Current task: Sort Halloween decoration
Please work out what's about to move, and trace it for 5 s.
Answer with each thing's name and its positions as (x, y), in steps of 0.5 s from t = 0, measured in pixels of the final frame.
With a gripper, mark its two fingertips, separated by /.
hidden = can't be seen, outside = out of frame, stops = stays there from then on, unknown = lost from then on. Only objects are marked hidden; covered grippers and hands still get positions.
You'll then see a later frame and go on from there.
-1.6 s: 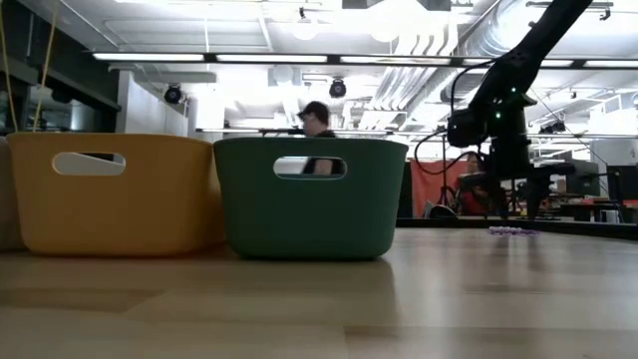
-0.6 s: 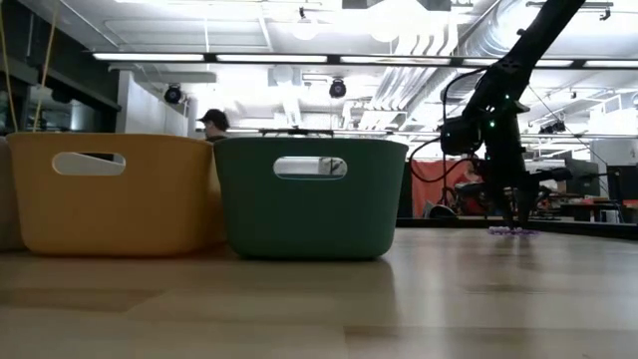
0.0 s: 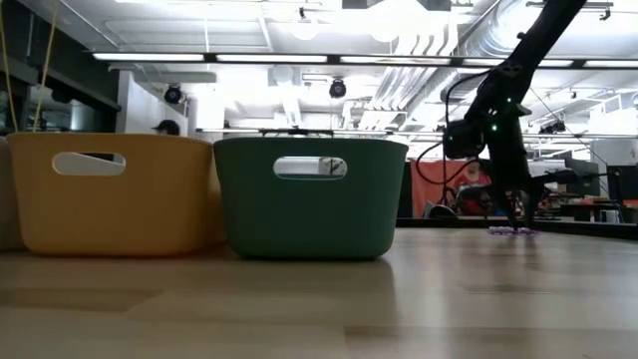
robot's right gripper: (520, 232)/(530, 231) (526, 239)/(532, 238) (516, 217)/(516, 217) (442, 140)/(442, 140) outside outside outside (331, 8)/(331, 8) (316, 136)/(316, 136) (319, 189)/(318, 191) (333, 124)/(323, 135)

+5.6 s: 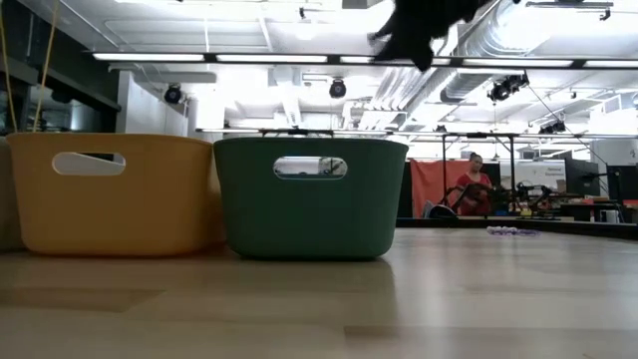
robot's left gripper: outside outside outside (169, 134)/(182, 135) (140, 201)/(154, 204) (136, 216)/(148, 220) (143, 226)/(149, 228) (154, 209)/(154, 209) (225, 107)/(225, 107) outside outside
robot's right gripper: (367, 36)/(368, 56) outside outside outside outside/(358, 5) outside/(363, 18) outside/(364, 20) outside/(364, 21) outside/(364, 24) outside outside

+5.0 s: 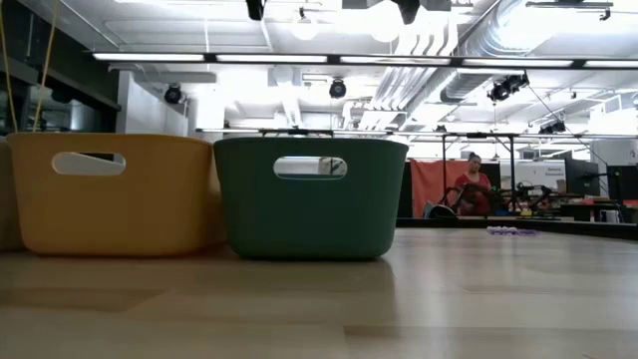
robot's left gripper: outside outside (321, 116)/(321, 116) (312, 189)/(312, 189) outside outside outside outside (266, 12)/(266, 12) stops
robot's right gripper: outside outside outside outside outside outside (352, 11)/(352, 13) (349, 17)/(349, 17) (346, 1)/(346, 1) (346, 1)/(346, 1) (386, 67)/(386, 67)

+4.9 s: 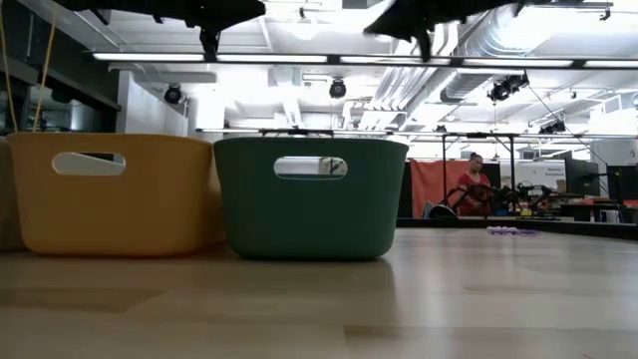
small purple Halloween decoration: (492, 229) (492, 229) (492, 229) (492, 229) (492, 229) (492, 229) (490, 229) (488, 229) (485, 229) (479, 222) (454, 183)
robot's right gripper: (366, 38)/(366, 38) (454, 162)/(455, 162) (478, 207)/(495, 208) (476, 213)/(492, 212) (493, 230)/(503, 227) (485, 232)/(493, 230) (479, 232)/(486, 231) (478, 233)/(486, 231) (480, 232)/(482, 231) (480, 231)/(480, 231) (456, 189)/(456, 189)

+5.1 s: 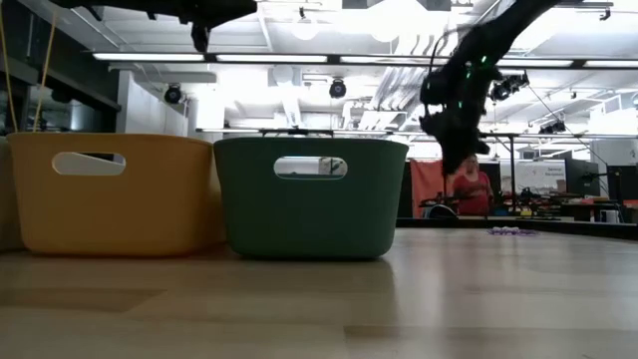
small purple Halloween decoration: (449, 176) (415, 158) hidden hidden hidden hidden hidden hidden hidden hidden hidden
robot's left gripper: (258, 10)/(258, 10) (256, 10)/(256, 10) outside outside outside outside outside stops
robot's right gripper: (443, 175)/(443, 175) (383, 124)/(383, 124) outside outside outside (297, 87)/(297, 87) (306, 208)/(306, 208) (313, 210)/(313, 212) (342, 133)/(336, 141) (378, 76)/(378, 94) outside

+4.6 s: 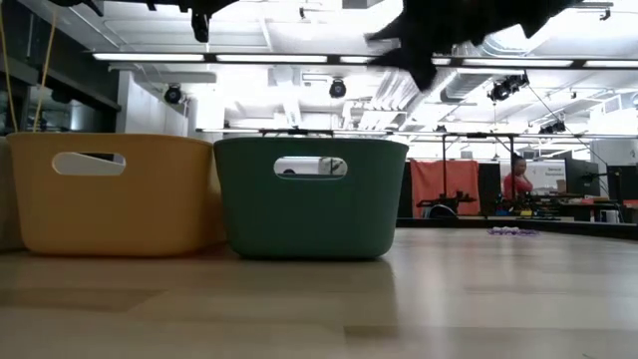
robot's left gripper: outside outside outside outside (241, 81)/(241, 81) (158, 182)/(171, 182) (145, 206)/(161, 209) (151, 214)/(164, 216) (153, 215)/(165, 216) (158, 222)/(170, 223) (158, 189)/(170, 189)
robot's right gripper: (363, 39)/(363, 60) outside outside outside outside (348, 13)/(348, 13) (349, 21)/(349, 21) (350, 25)/(350, 25) (353, 31)/(353, 31) (355, 36)/(355, 36) (355, 37)/(355, 37)

